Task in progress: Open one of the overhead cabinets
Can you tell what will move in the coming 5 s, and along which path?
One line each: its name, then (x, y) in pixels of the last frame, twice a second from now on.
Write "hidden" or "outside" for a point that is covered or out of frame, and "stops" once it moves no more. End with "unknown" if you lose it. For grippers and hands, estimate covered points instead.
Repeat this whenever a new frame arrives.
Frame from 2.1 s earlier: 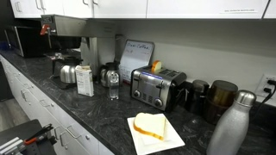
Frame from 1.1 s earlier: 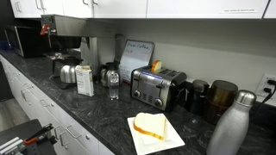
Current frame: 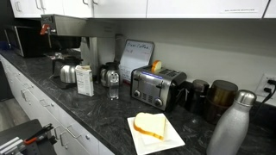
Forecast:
white cabinet door: (120, 9) (120, 9) (120, 9) (120, 9) (120, 9) (119, 9) (117, 8) (116, 8) (113, 8) (110, 7) (107, 7)

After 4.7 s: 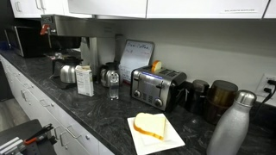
white cabinet door: (109, 7) (106, 7) (104, 7) stops

